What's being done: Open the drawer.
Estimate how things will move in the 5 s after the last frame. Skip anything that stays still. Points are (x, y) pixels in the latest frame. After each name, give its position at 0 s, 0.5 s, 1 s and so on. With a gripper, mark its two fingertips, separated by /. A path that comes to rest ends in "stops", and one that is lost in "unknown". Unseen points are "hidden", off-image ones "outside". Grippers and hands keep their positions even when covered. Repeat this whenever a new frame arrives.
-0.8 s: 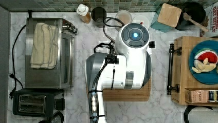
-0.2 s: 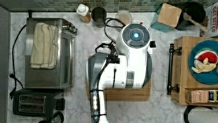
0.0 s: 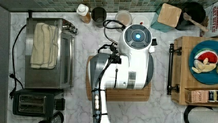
gripper: (133, 61)/(118, 51) (145, 53)/(128, 50) (163, 56)/(146, 56) (179, 66)/(163, 63) (182, 67)/(166, 63) (179, 66)/(163, 63) (179, 67)/(164, 65) (178, 65)/(163, 64) (180, 67)/(165, 64) (179, 66)/(164, 64) (175, 68)/(160, 66)

